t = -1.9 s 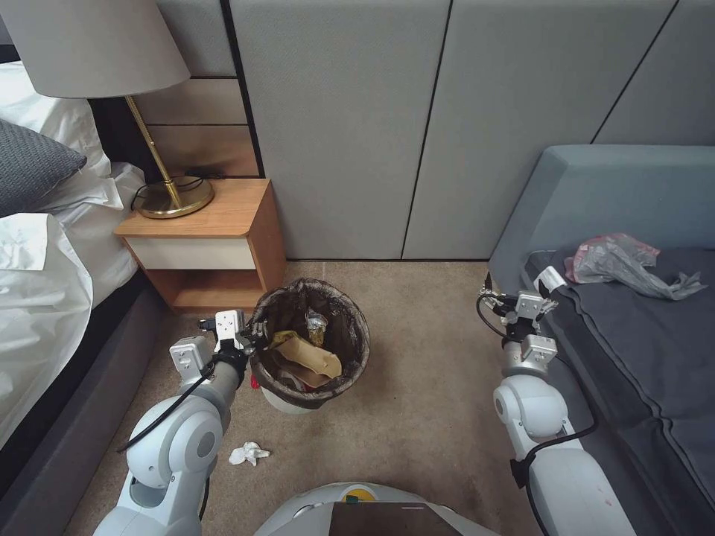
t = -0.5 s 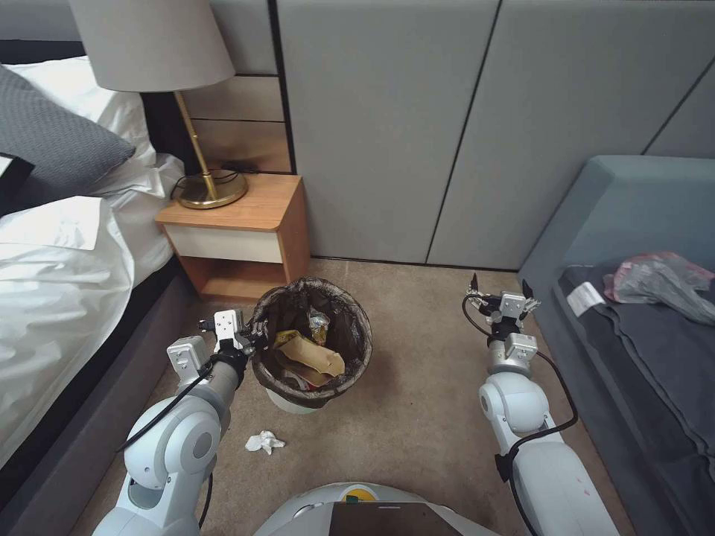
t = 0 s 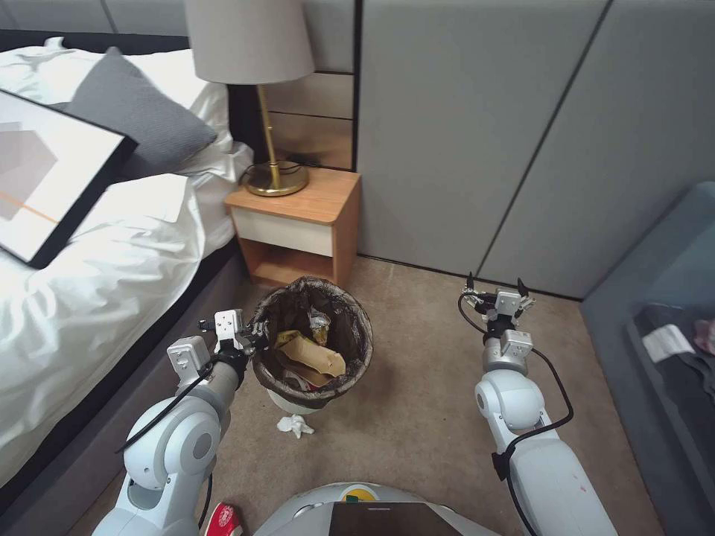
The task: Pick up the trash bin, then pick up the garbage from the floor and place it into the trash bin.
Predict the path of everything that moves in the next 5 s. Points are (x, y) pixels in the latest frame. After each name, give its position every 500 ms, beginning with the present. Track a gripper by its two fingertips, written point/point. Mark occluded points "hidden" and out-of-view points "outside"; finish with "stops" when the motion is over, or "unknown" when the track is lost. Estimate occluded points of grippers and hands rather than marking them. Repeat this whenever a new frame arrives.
small red wrapper: hidden hidden (389, 357) (417, 365) (428, 367) (428, 367) (428, 367) (428, 367) (428, 367) (427, 370) (425, 373)
crumpled white tissue: (295, 425) (323, 418) (359, 414) (382, 418) (391, 420) stops
flattened red paper cup: (221, 534) (242, 513) (268, 490) (287, 476) (295, 470) stops
robot's right gripper: (521, 277)/(474, 270) (519, 278)/(472, 271) (525, 280)/(477, 272) (521, 286)/(474, 278) (459, 319)/(425, 309) (448, 358)/(416, 346) (451, 371)/(419, 359) (446, 371)/(415, 359) (441, 376)/(416, 366) (433, 375)/(424, 371) (427, 375)/(427, 375)

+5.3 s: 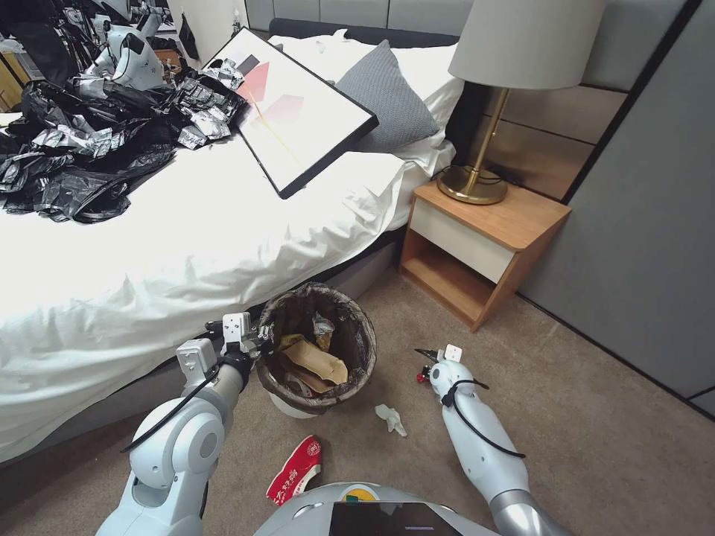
small red wrapper: (425, 374) (435, 313) (446, 252) (404, 285) (362, 317) (320, 350) stops
robot's right gripper: (431, 374)/(431, 374) (453, 331)/(453, 331) (452, 238)/(452, 238) (314, 269)/(314, 269) (305, 308)/(305, 308) (317, 317)/(298, 330) (336, 289)/(299, 311) (425, 217)/(383, 225) (539, 293)/(490, 290) (538, 305)/(490, 300) (532, 308)/(485, 303)

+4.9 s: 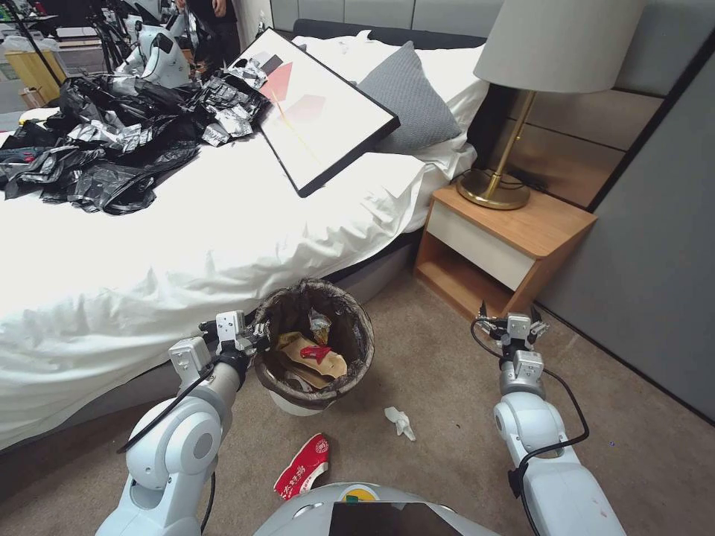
crumpled white tissue: (400, 423) (413, 428) (425, 433) (427, 434) (427, 434) (427, 434) (427, 435) (428, 437) (429, 439) (430, 432) (435, 360)
flattened red paper cup: (304, 468) (315, 464) (324, 461) stops
robot's right gripper: (532, 308)/(485, 303) (533, 304)/(486, 299) (532, 304)/(485, 298) (455, 359)/(419, 365) (440, 377)/(406, 385) (441, 405)/(408, 411) (444, 433)/(412, 439) (441, 434)/(413, 439) (432, 432)/(421, 434) (425, 421)/(425, 421) (431, 349)/(431, 349)

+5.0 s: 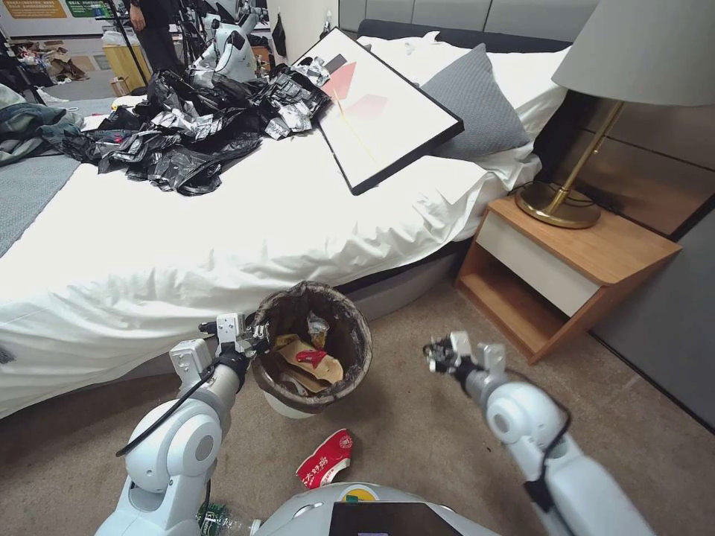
crumpled white tissue: (435, 360) (385, 289) (318, 318) (320, 327) (319, 342) (318, 354) stops
flattened red paper cup: (326, 460) (326, 460) (326, 460) (326, 460) (326, 460) (326, 460) (326, 460) (327, 460) (338, 459) (361, 458) (382, 461)
robot's right gripper: (431, 349)/(431, 349) (370, 276)/(370, 276) (307, 308)/(307, 308) (312, 315)/(307, 318) (329, 291)/(305, 305) (361, 257)/(325, 272) (523, 215)/(471, 217) (559, 266)/(502, 260) (541, 264)/(488, 258) stops

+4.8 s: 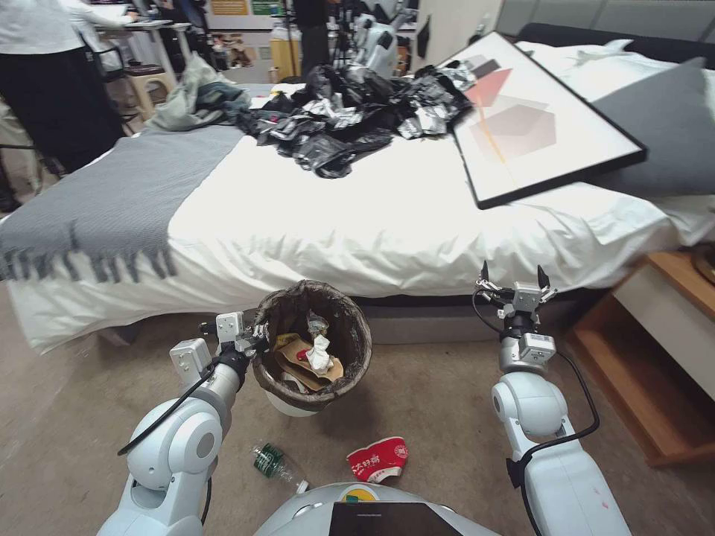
flattened red paper cup: (379, 460) (388, 462) (387, 446) (382, 382) (382, 378) (381, 374) (381, 373) (381, 373) (381, 373) (381, 373) (382, 379)
robot's right gripper: (542, 265)/(489, 259) (540, 267)/(488, 261) (536, 270)/(485, 264) (534, 269)/(483, 262) (498, 271)/(454, 268) (464, 285)/(424, 286) (423, 306)/(391, 301) (419, 338)/(388, 328) (419, 370)/(390, 354) (408, 386)/(381, 367) (400, 403)/(374, 381)

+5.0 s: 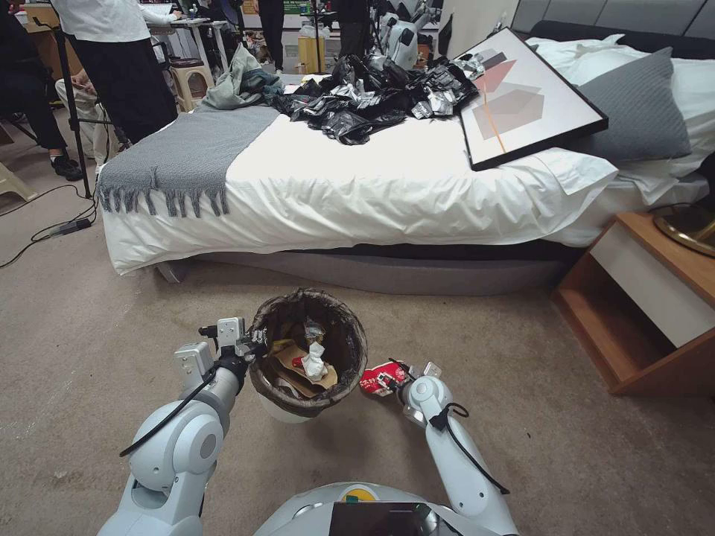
flattened red paper cup: (382, 379) (380, 377) (383, 384) (390, 372) (404, 339) (427, 272) (367, 293) (324, 318) (312, 328) (316, 335) (320, 348)
robot's right gripper: (400, 403)/(374, 381) (385, 410)/(362, 389) (382, 405)/(368, 392) (381, 390)/(380, 389) (385, 382)/(384, 382) (396, 350)/(396, 350) (423, 276)/(422, 276) (349, 300)/(349, 301) (315, 335)/(309, 340) (327, 310)/(302, 327) (334, 300)/(301, 321)

